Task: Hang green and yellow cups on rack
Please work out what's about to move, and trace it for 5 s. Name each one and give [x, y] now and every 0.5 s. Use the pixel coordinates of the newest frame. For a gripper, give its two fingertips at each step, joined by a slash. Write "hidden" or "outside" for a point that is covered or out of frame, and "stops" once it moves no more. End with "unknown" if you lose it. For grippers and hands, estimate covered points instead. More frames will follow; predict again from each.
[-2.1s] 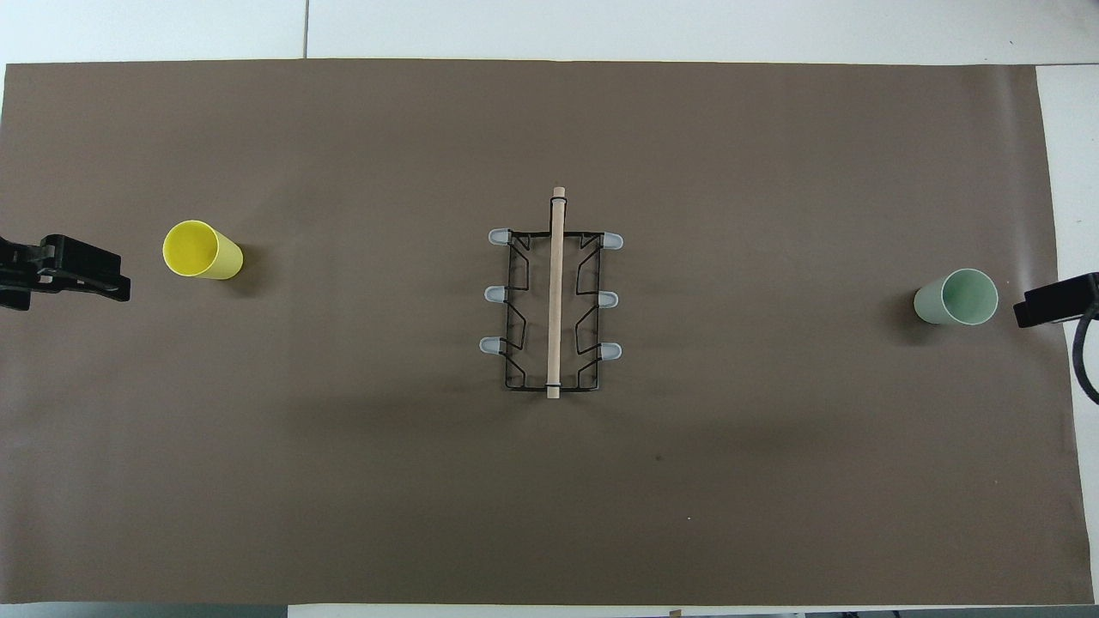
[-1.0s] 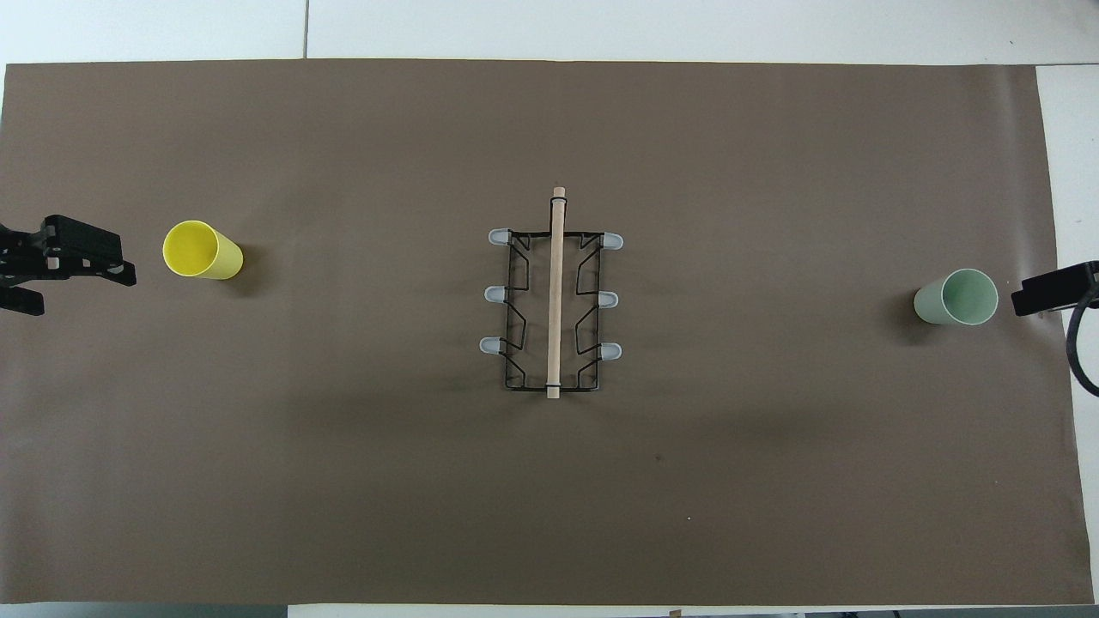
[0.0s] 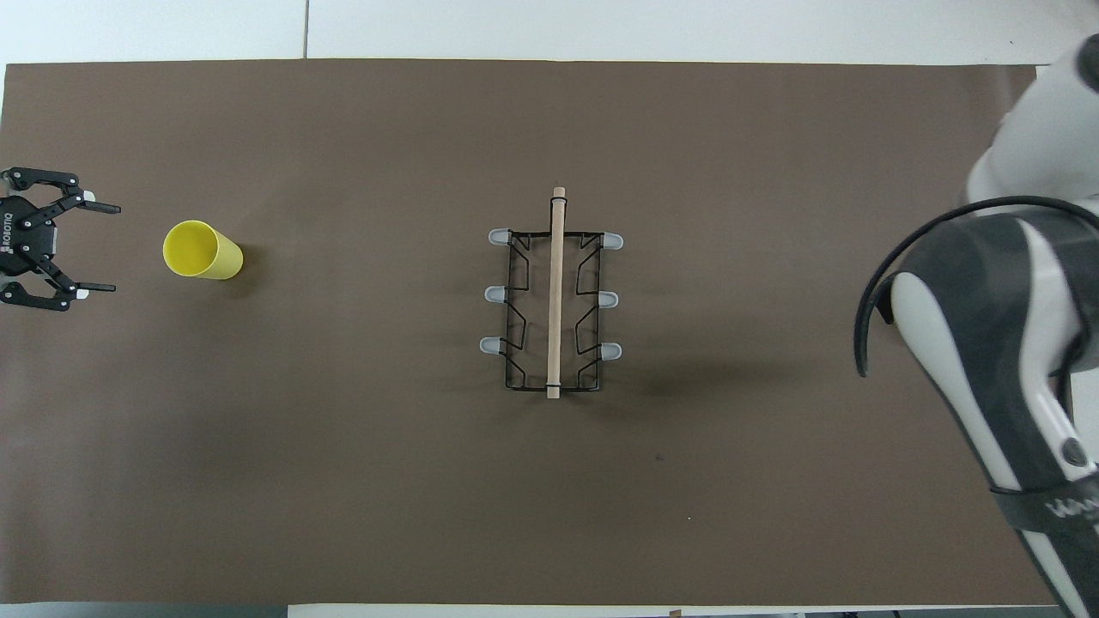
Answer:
yellow cup: [203, 251] [203, 251] [204, 250] [205, 248] [206, 244] [186, 230] [153, 210] [222, 219] [350, 262] [389, 292] [415, 314]
pale green cup: hidden hidden [956, 297] [956, 297] [959, 297] [964, 303] [968, 314] hidden hidden hidden [981, 311]
robot's left gripper: [111, 211]/[108, 284] [131, 218]/[149, 278] [178, 225]/[204, 277] [196, 227]/[227, 275] [207, 227]/[235, 270] [196, 210]/[221, 245] [155, 188]/[178, 234] [214, 192]/[221, 247] [323, 221]/[313, 276] [387, 268]/[369, 319] [418, 288]/[398, 333]
robot's right gripper: [985, 285]/[902, 316] [955, 256]/[893, 302] [898, 275]/[877, 334] [921, 267]/[921, 327] [930, 271]/[937, 330] [952, 273]/[959, 326] [962, 289]/[952, 330] [985, 303]/[950, 338] [979, 306]/[941, 340] [988, 301]/[955, 335] [980, 292]/[955, 326]

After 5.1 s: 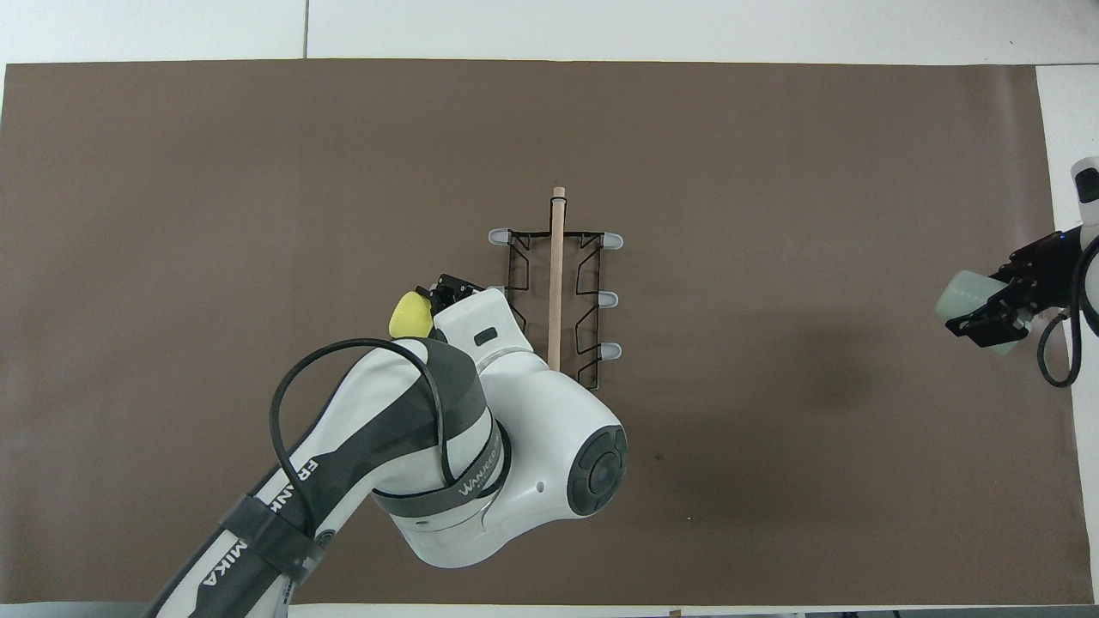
yellow cup: [419, 318] [454, 342] [481, 360] [494, 350] stops
pale green cup: [981, 311] [915, 288] [875, 257] [774, 304] [681, 328] [635, 333] [612, 336] [605, 349] stops
robot's left gripper: [423, 291]/[403, 336] [457, 309]/[436, 354] [487, 328]/[465, 373] [493, 320]/[459, 387] [391, 287]/[329, 339] [271, 269]/[192, 294] [160, 252]/[74, 271] [116, 274]/[25, 285] stops
robot's right gripper: [971, 293]/[948, 327] [893, 265]/[883, 302] [846, 232]/[848, 272] [732, 277]/[742, 322] [661, 296]/[657, 345] [603, 309]/[592, 355] [602, 305]/[589, 350] [592, 323]/[579, 367] [600, 313]/[582, 370] [639, 289]/[622, 351] [755, 218]/[739, 277]

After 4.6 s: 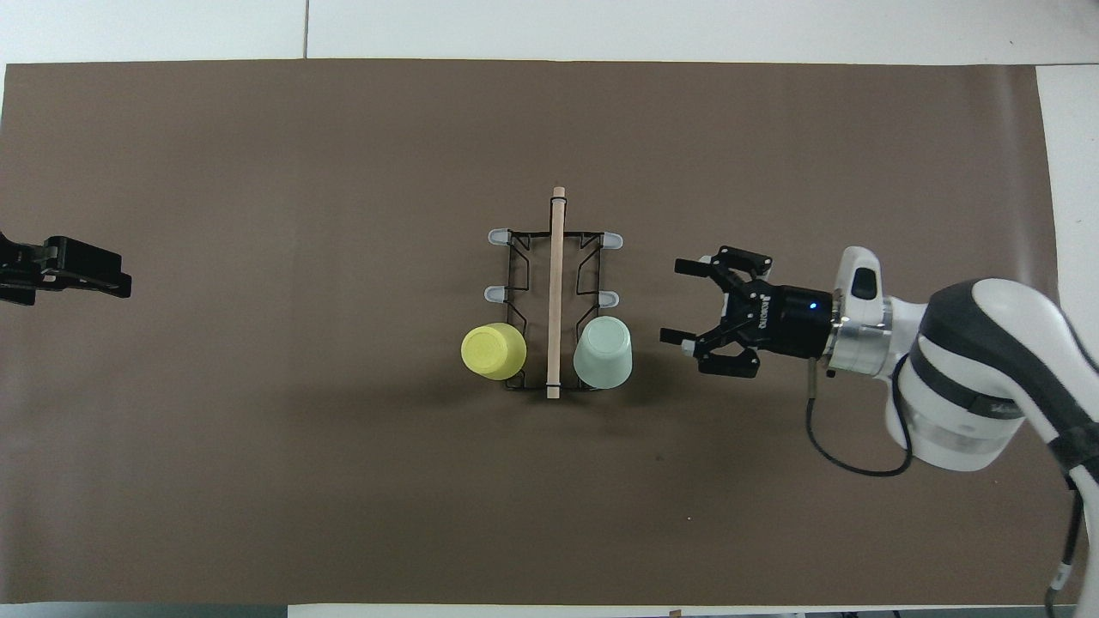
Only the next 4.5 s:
robot's right gripper: [668, 271]/[653, 334] [757, 218]/[740, 274] [889, 217]/[842, 251] [984, 245]/[914, 267] [1080, 278]/[987, 294] [1088, 293]/[993, 296] [1090, 295]/[993, 293] outside/[1004, 308] outside/[1066, 303] outside/[1035, 290]

